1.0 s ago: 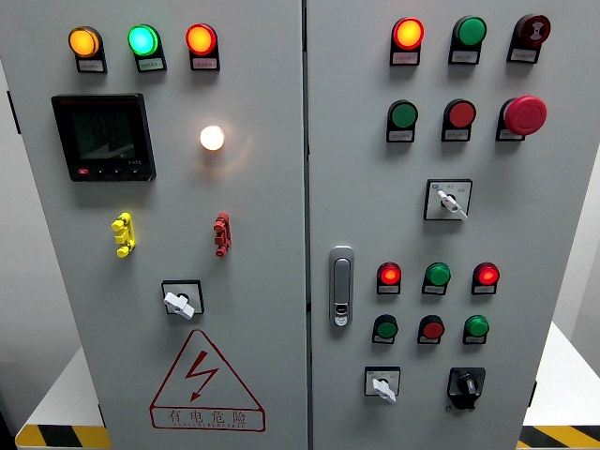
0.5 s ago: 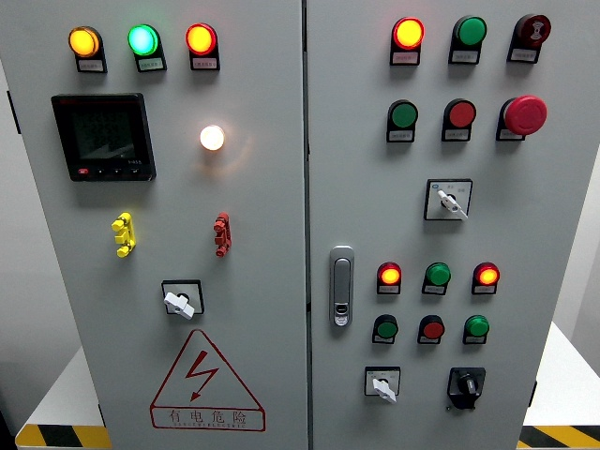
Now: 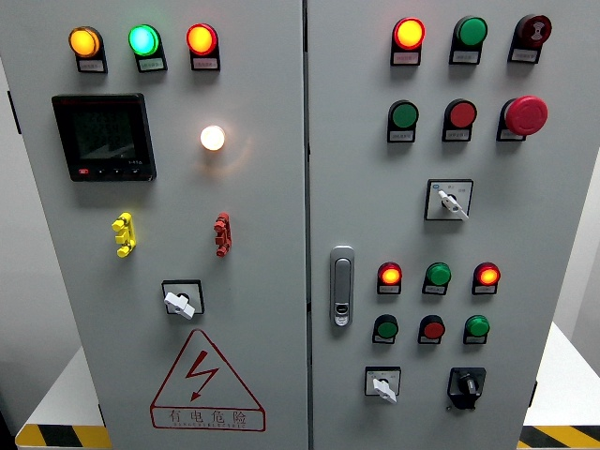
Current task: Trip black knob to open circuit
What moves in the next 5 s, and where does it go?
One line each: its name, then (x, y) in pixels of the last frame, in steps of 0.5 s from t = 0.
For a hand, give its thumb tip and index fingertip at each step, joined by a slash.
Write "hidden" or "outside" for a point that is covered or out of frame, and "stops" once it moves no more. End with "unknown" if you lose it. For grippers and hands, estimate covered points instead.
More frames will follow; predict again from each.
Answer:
five-fingered robot hand: outside outside outside outside outside outside (482, 448)/(504, 426) (466, 445)/(491, 410) (454, 441)/(479, 404) (446, 439)/(474, 402) (439, 440)/(469, 402)

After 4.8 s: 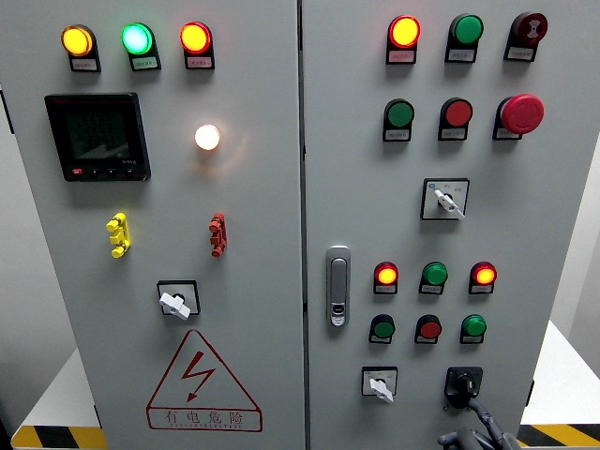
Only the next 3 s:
five-fingered robot hand: (441, 441)/(472, 402) (436, 440)/(466, 402) (434, 440)/(464, 402) (441, 440)/(469, 401) (457, 440)/(481, 401) (471, 447)/(496, 411) (488, 438)/(510, 419)

